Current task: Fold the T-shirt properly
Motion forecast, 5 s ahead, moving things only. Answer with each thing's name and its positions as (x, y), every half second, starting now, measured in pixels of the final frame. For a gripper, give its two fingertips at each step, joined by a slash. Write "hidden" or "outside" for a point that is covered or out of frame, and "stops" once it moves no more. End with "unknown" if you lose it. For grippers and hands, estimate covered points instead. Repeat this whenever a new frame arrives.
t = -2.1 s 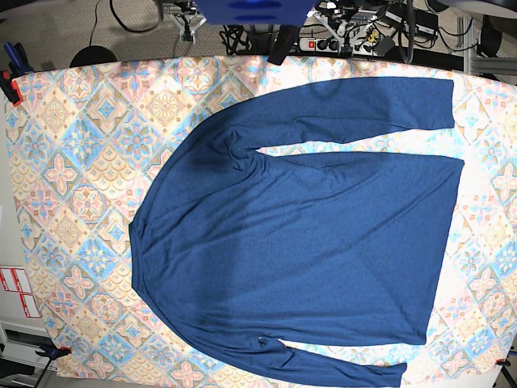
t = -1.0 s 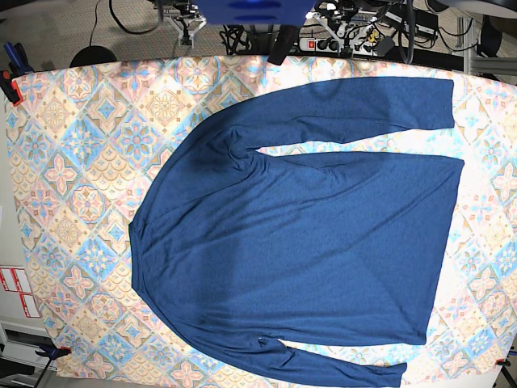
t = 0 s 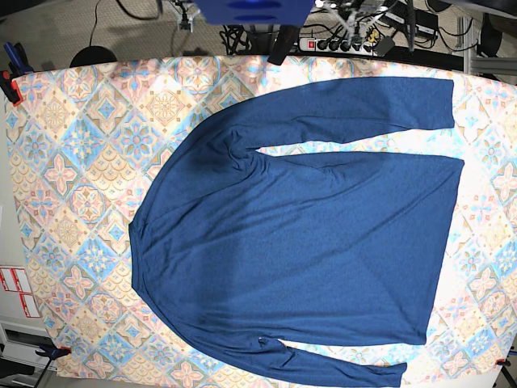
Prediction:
robot's left gripper: (350, 6)/(349, 6) (368, 8)/(367, 8) (367, 7)/(367, 7) (367, 7)/(367, 7) (368, 13)/(367, 13) (372, 5)/(372, 5) (370, 16)/(370, 16) (370, 13)/(369, 13) (374, 41)/(374, 41) (378, 56)/(378, 56) (415, 63)/(415, 63)
robot's right gripper: outside outside outside outside outside outside outside outside (120, 24)/(120, 24) (129, 31)/(128, 31) (184, 67)/(184, 67)

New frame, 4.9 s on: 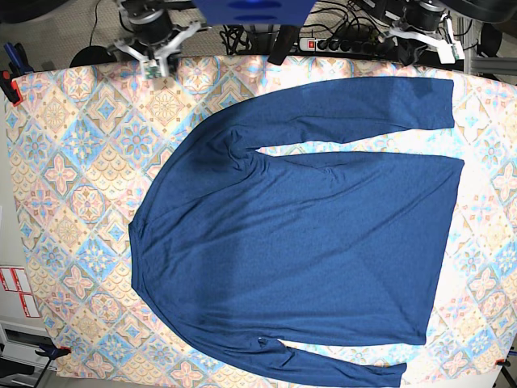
robot's left gripper: (406, 63)/(406, 63) (443, 69)/(432, 79) (446, 69)/(438, 82) (439, 72)/(432, 86) (436, 66)/(429, 79) (448, 83)/(442, 96) (446, 73)/(440, 87) (443, 76)/(438, 90) (444, 90)/(438, 104) (446, 90)/(441, 104) (444, 81)/(439, 95)
robot's right gripper: (174, 63)/(173, 63) (204, 83)/(204, 83) (208, 88)/(208, 88) stops

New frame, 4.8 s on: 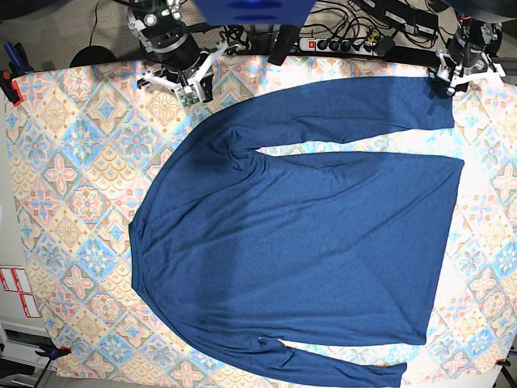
blue long-sleeved T-shirt: (296, 232) (296, 232) (296, 232) (296, 232) (296, 232) (296, 232) (297, 232) (297, 236) (297, 245) (296, 253) (295, 258)
robot's left gripper: (444, 81)/(439, 95) (444, 92)/(441, 99) (436, 92)/(436, 93) (437, 92)/(436, 93) (437, 89)/(436, 90) (436, 89)/(436, 90) (436, 90)/(436, 90) (438, 101)/(438, 102) (462, 139)/(462, 140) (475, 193)/(475, 194) (469, 185)/(469, 186)
robot's right gripper: (208, 88)/(208, 88) (208, 88)/(208, 88) (211, 91)/(210, 91) (223, 130)/(206, 136) (191, 146)/(174, 149) (189, 153)/(173, 152) (187, 151)/(174, 150) (188, 161)/(187, 161) (177, 169)/(177, 169) (177, 195)/(176, 195) (176, 199)/(175, 198)

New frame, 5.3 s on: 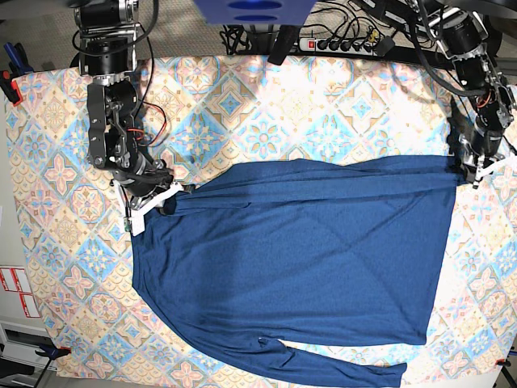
blue long-sleeved T-shirt: (295, 261) (295, 261) (295, 261) (295, 261) (295, 261) (294, 262) (292, 264) (291, 279) (291, 283) stops
robot's left gripper: (469, 183)/(469, 183) (463, 159)/(460, 173) (454, 156)/(453, 171) (447, 156)/(446, 171) (444, 160)/(444, 174) (442, 179)/(442, 180) (448, 203)/(448, 204) (449, 235)/(449, 236) (452, 250)/(452, 251) (451, 246)/(451, 247) (452, 240)/(452, 245)
robot's right gripper: (176, 200)/(175, 200) (176, 200)/(175, 200) (177, 198)/(176, 198) (177, 199)/(176, 199) (177, 199)/(176, 199) (177, 199)/(176, 199) (177, 201)/(176, 201) (174, 227)/(173, 227) (168, 231)/(168, 231) (164, 238)/(163, 237) (165, 232)/(157, 230)

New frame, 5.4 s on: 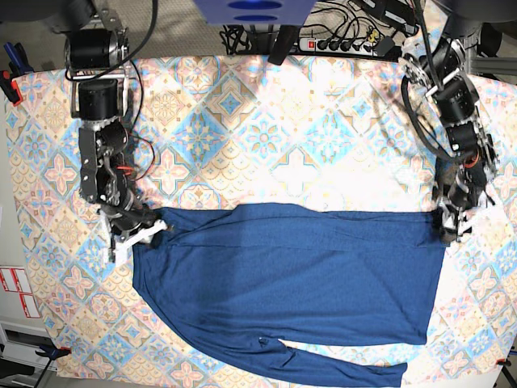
robot's left gripper: (444, 227)/(444, 242) (442, 211)/(443, 226) (432, 220)/(434, 235) (422, 217)/(424, 232) (420, 214)/(424, 229) (416, 227)/(421, 242) (416, 234)/(416, 235) (415, 232)/(416, 234) stops
robot's right gripper: (162, 236)/(152, 233) (156, 227)/(147, 224) (155, 227)/(145, 223) (155, 227)/(146, 223) (155, 227)/(146, 224) (155, 228)/(145, 224) (158, 225)/(148, 223) (169, 219)/(158, 211) (182, 215)/(174, 204) (179, 226)/(172, 215) (173, 222)/(172, 220)

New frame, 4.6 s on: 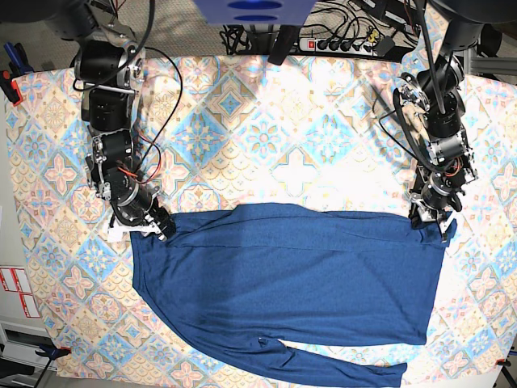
blue long-sleeved T-shirt: (290, 285) (290, 285) (289, 284) (289, 284) (289, 284) (290, 283) (290, 280) (290, 275) (290, 268) stops
robot's left gripper: (416, 228)/(416, 229) (416, 228)/(416, 230) (414, 228)/(415, 231) (411, 225)/(415, 235) (411, 224)/(414, 234) (413, 228)/(414, 230) (412, 221)/(412, 222) (418, 208)/(418, 209) (414, 191)/(414, 192) (413, 181)/(413, 182) (418, 186)/(418, 188)
robot's right gripper: (178, 225)/(172, 216) (167, 221)/(166, 219) (168, 220)/(163, 210) (159, 216)/(153, 203) (158, 225)/(151, 214) (163, 215)/(162, 213) (155, 206)/(154, 204) (144, 191)/(143, 190) (129, 175)/(128, 173) (140, 181)/(136, 173) (159, 204)/(148, 193)

